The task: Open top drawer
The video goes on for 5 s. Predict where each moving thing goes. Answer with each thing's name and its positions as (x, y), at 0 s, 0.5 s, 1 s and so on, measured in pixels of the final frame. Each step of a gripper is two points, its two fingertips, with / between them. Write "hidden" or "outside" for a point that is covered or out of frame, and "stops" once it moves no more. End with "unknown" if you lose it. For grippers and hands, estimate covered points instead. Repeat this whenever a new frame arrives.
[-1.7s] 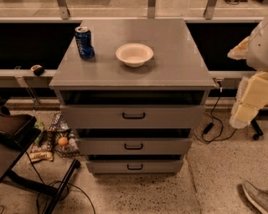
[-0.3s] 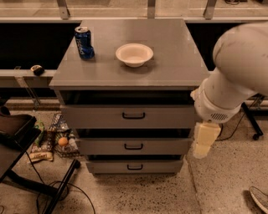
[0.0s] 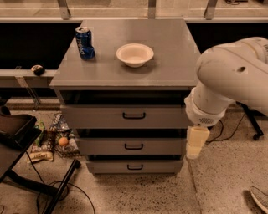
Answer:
grey top drawer with black handle: (134, 110) (134, 110) (133, 110) (133, 111) (133, 112) (134, 117) (134, 119) stops
robot gripper with yellow fingers: (192, 157)/(186, 101) (178, 150)/(175, 106) (170, 144)/(169, 110) (166, 137)/(166, 115) (161, 131)/(162, 120) (165, 129)/(166, 124) (165, 132)/(167, 127) (165, 132)/(167, 127) (164, 132)/(165, 126) (162, 141)/(164, 115) (164, 150)/(165, 120)

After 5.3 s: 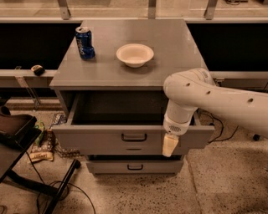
grey top drawer with black handle: (134, 121) (134, 128) (133, 130) (134, 132) (134, 133) (134, 134) (134, 138) (134, 139) (134, 141) (134, 143) (134, 144)
robot gripper with yellow fingers: (167, 155)/(166, 128) (170, 158)/(170, 143) (173, 156)/(173, 150) (175, 160)/(176, 154) (176, 163)/(176, 157) (177, 165)/(177, 160) (179, 172)/(179, 166) (180, 176)/(181, 170) (182, 180)/(183, 174) (184, 184)/(184, 177) (186, 187)/(186, 181)

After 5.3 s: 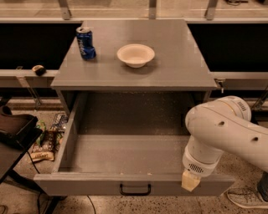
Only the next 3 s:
robot gripper with yellow fingers: (187, 189)/(187, 183) (190, 191)/(189, 185) (189, 195)/(189, 180) (186, 200)/(188, 172) (183, 205)/(186, 164) (183, 201)/(186, 154) (186, 190)/(185, 136)

